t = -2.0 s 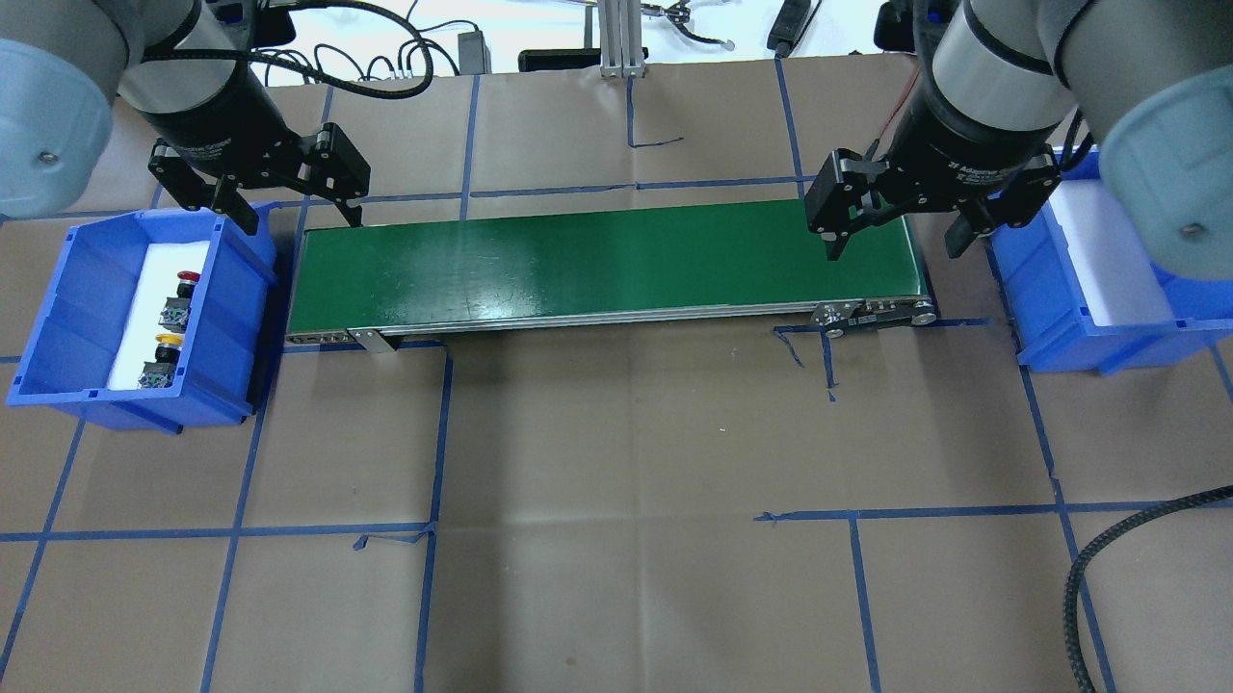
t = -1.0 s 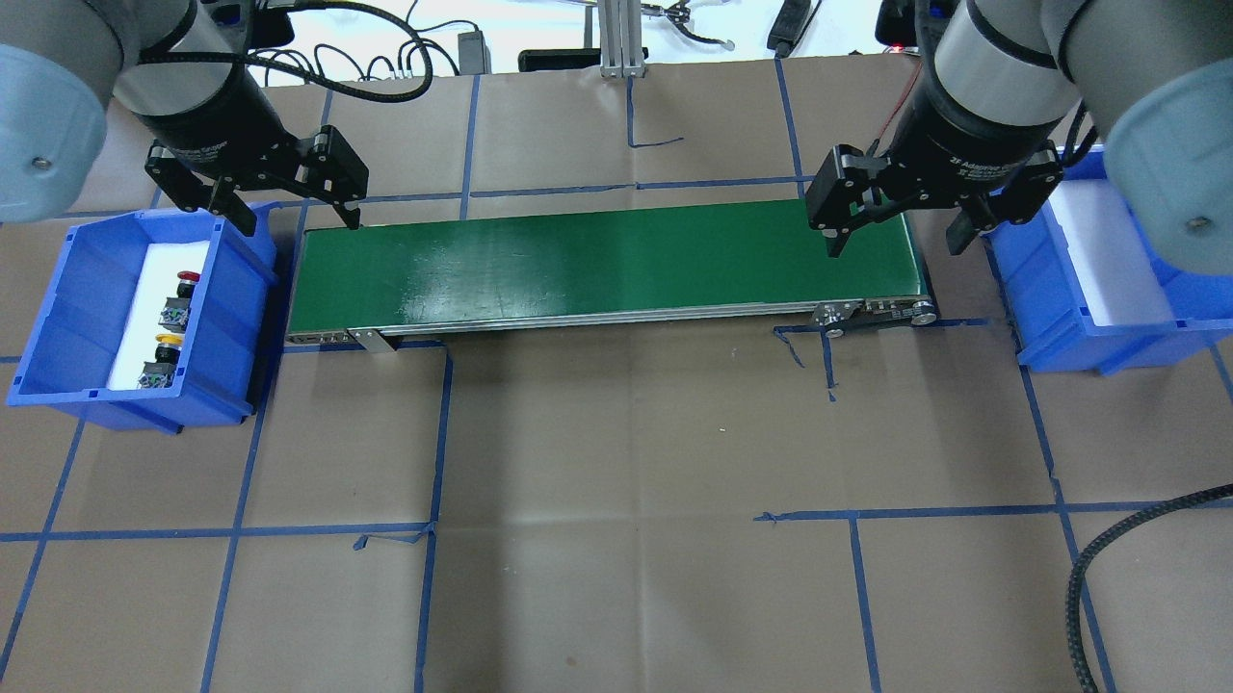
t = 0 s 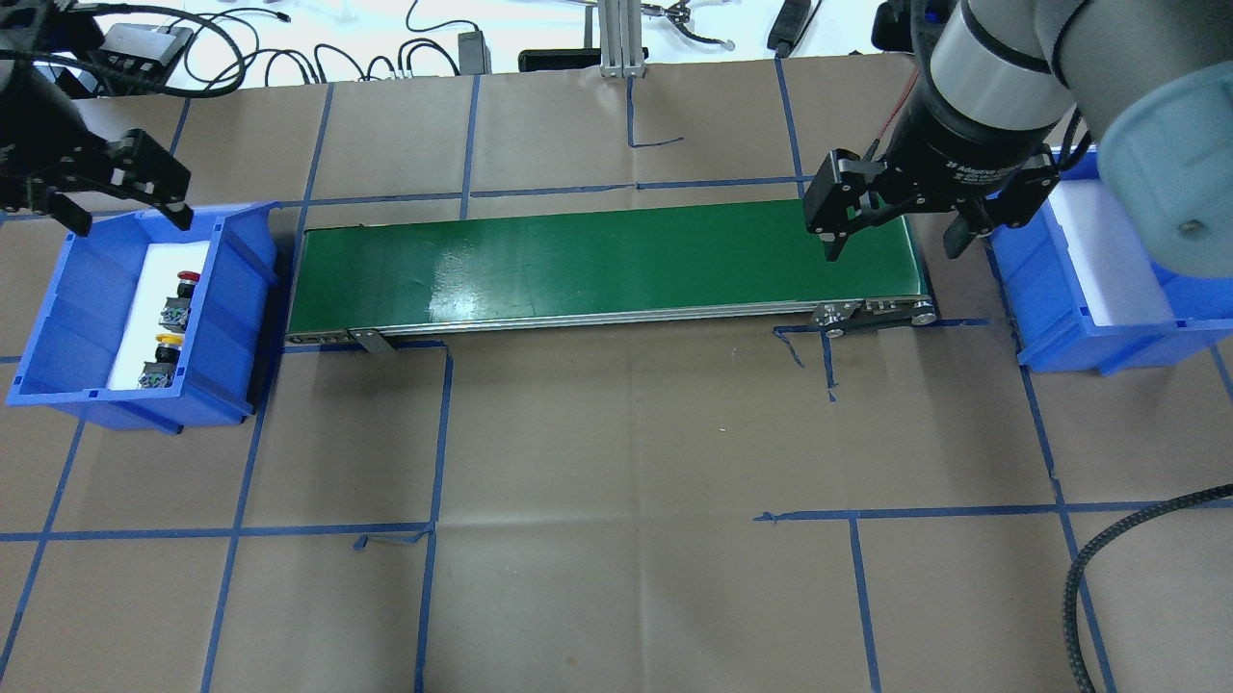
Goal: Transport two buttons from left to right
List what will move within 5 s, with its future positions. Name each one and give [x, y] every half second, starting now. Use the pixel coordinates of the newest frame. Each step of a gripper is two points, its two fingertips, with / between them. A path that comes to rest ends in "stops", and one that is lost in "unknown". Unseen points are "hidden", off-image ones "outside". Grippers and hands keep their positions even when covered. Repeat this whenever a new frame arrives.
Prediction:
yellow push button: [162, 360] [162, 360] [162, 360] [162, 360] [162, 360] [162, 360] [161, 358] [160, 356] [116, 320] [27, 239] [161, 191]
robot's left gripper: [91, 229]/[185, 223] outside/[45, 290] outside/[61, 329] [47, 345]/[117, 348] [88, 352]/[154, 358] [123, 363]/[185, 368] [137, 371]/[196, 377] [151, 369]/[179, 370] [83, 318]/[115, 318] [18, 251]/[52, 250] [152, 186]/[187, 181]

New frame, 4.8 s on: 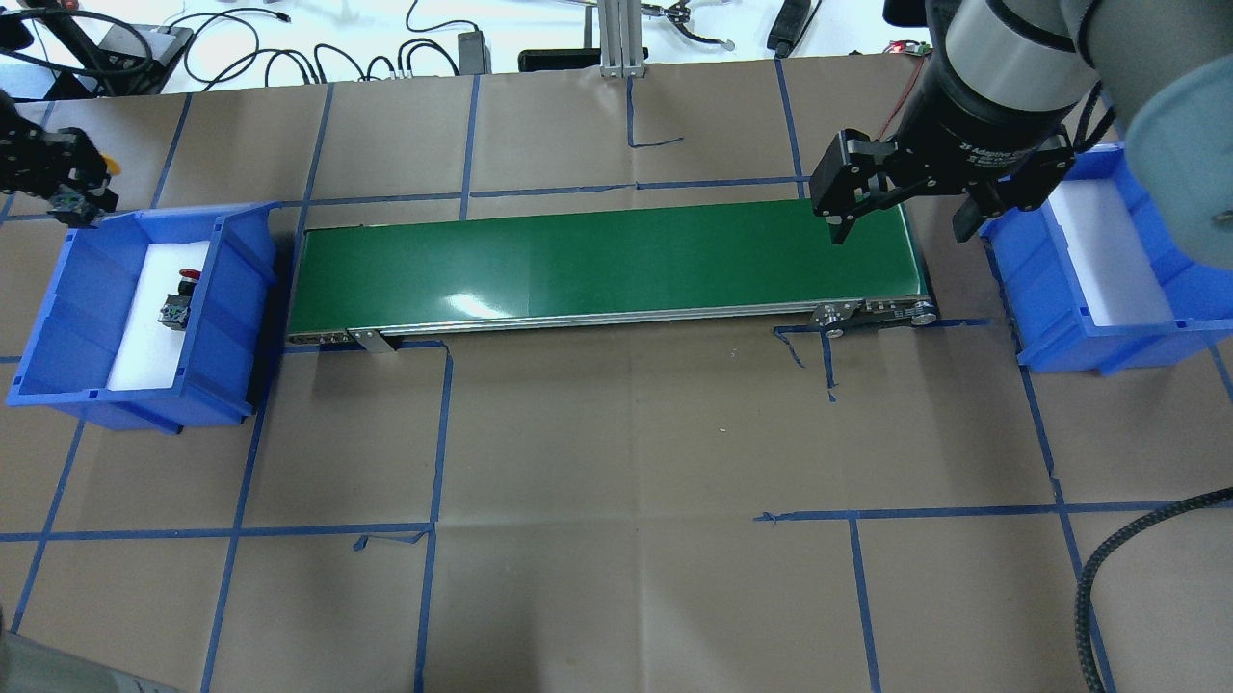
yellow push button: [87, 193] [247, 190] [337, 213] [367, 248] [386, 260] [404, 263] [422, 263] [440, 262] [456, 260] [470, 258] [487, 257]
robot's left gripper: [76, 208]/[111, 205] [247, 185]/[281, 180] [337, 233]/[368, 229] [359, 266]/[389, 262] [358, 274]/[403, 265] [320, 226]/[389, 213] [262, 174]/[341, 162] [139, 182]/[216, 176] [60, 225]/[130, 222] [89, 238]/[154, 237] [130, 262]/[192, 261]

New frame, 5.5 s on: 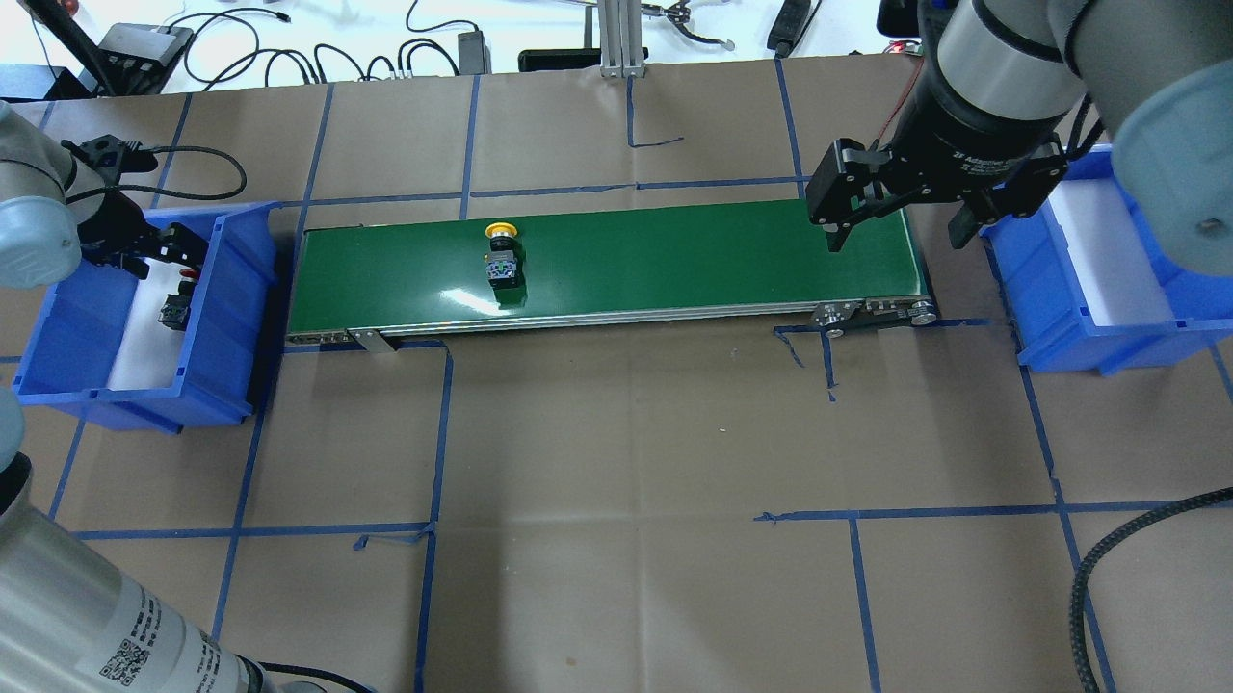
yellow push button: [503, 256] [522, 254] [538, 254] [558, 252] [573, 250] [590, 249] [607, 249] [621, 248] [638, 248] [657, 246] [671, 244]
red push button: [179, 300] [179, 300] [179, 300] [167, 291] [132, 262] [193, 244] [254, 226] [303, 225] [334, 247] [347, 272] [346, 275]
robot's left gripper: [151, 275]/[211, 274] [157, 276]/[214, 276] [176, 284]/[203, 284] [163, 274]/[189, 274] [116, 242]/[145, 242] [119, 227]/[148, 226] [212, 207]/[243, 205] [311, 212]/[342, 208] [331, 242]/[361, 238] [340, 258]/[368, 256] [316, 245]/[360, 242]

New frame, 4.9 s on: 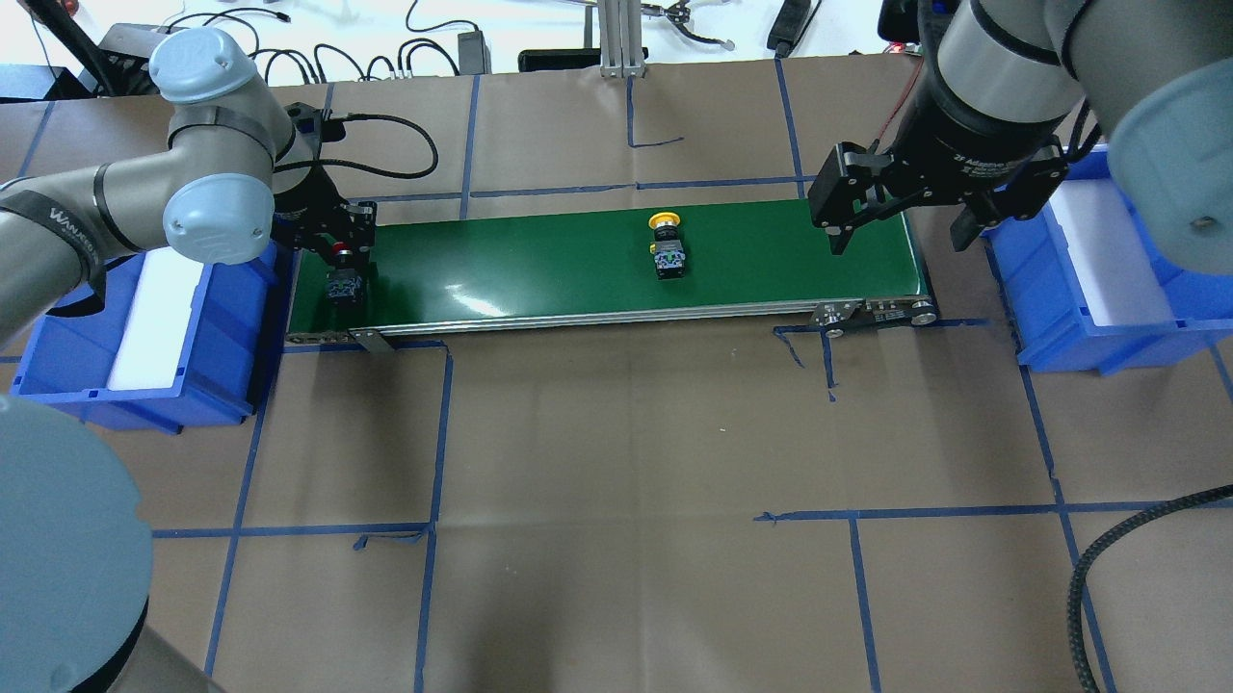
yellow push button: [667, 244] [690, 244] [705, 242] [724, 241] [735, 241] [755, 239] [773, 238] [787, 237] [804, 232] [864, 192] [1027, 150]
red push button: [343, 275] [360, 273] [376, 273] [394, 271] [405, 270] [424, 268] [442, 267] [458, 266] [473, 266] [488, 264] [501, 264]
robot's left gripper: [324, 251]/[360, 249] [280, 207]/[351, 204] [248, 172]/[329, 168] [257, 174]/[348, 173] [278, 226]/[372, 223] stops
robot's right gripper: [839, 242]/[950, 240] [835, 236]/[944, 234] [817, 186]/[913, 185] [797, 157]/[882, 157] [768, 186]/[844, 191] [755, 202]/[826, 209] [764, 213]/[834, 217] [761, 226]/[830, 230] [780, 240]/[820, 241] [840, 197]/[876, 197] [1025, 136]/[1067, 135]

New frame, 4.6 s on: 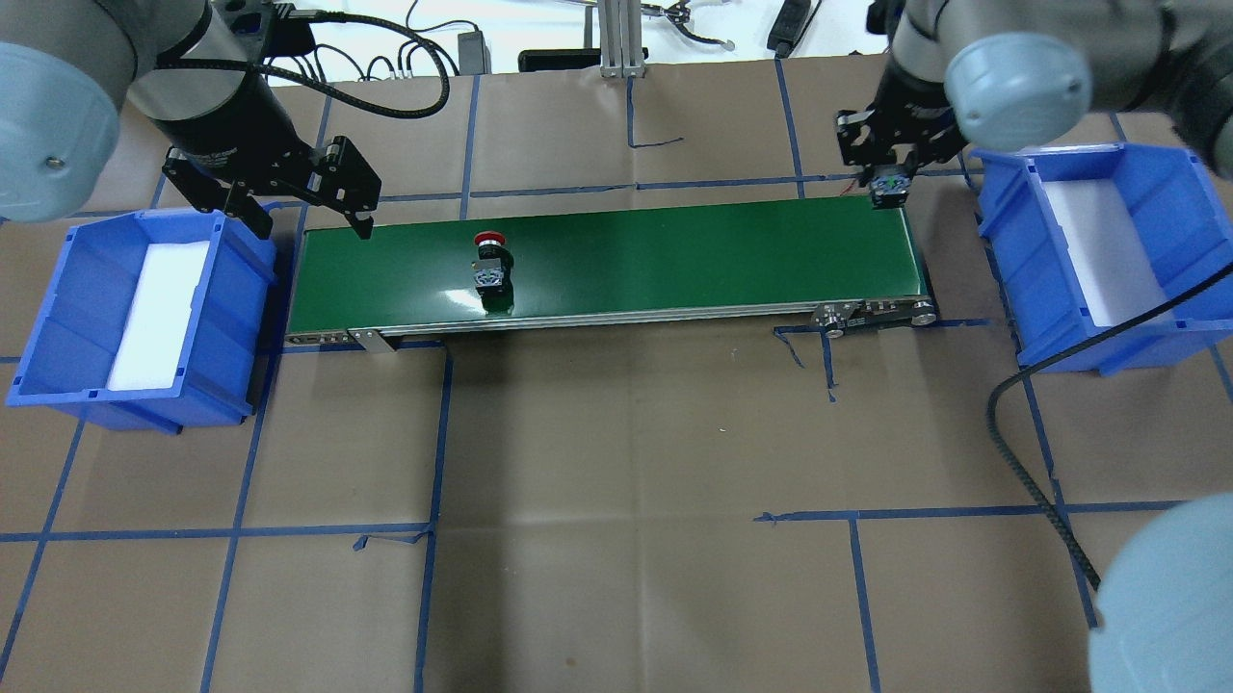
yellow push button: [888, 175] [1075, 141] [1154, 161] [1148, 210] [1119, 267] [1108, 279] stops
red push button: [491, 264] [505, 264] [517, 262] [533, 261] [549, 260] [564, 260] [578, 258] [591, 258] [605, 257] [620, 256] [634, 255]
robot's right gripper: [878, 172]/[916, 172] [1071, 138]/[1114, 136] [1144, 171]/[1184, 168] [1127, 235]/[1164, 231] [1098, 277]/[1131, 274] [1087, 288]/[1119, 285] [1084, 275]/[1141, 270] [1113, 228]/[1189, 220] [1120, 142]/[1209, 139] [1006, 134]/[1096, 140] [929, 149]/[1022, 157]

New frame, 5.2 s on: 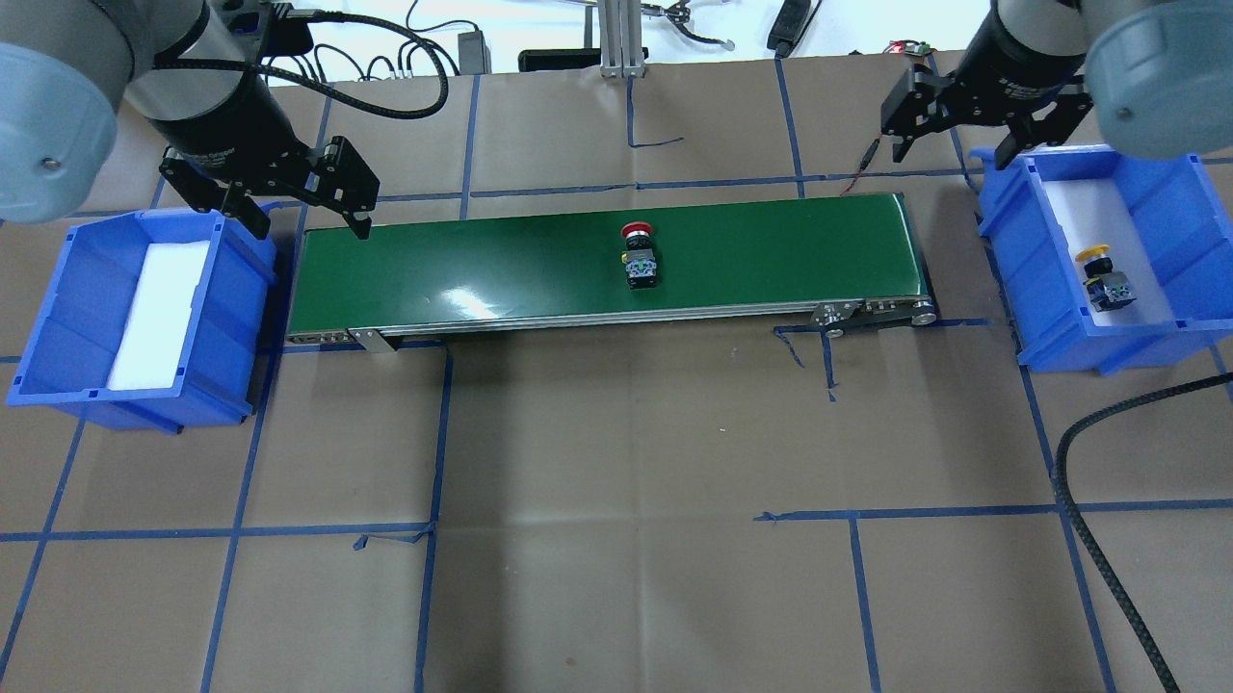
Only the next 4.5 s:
red push button: [640, 254] [657, 252] [672, 252] [690, 252] [704, 250] [723, 249] [740, 248] [757, 247] [773, 245] [784, 244]
robot's right gripper: [896, 154]/[990, 161] [844, 174]/[936, 178] [831, 196]/[919, 201] [815, 194]/[896, 200] [796, 203]/[871, 209] [786, 203]/[858, 210] [777, 209]/[848, 217] [775, 216]/[846, 224] [762, 224]/[832, 230] [760, 245]/[825, 251]

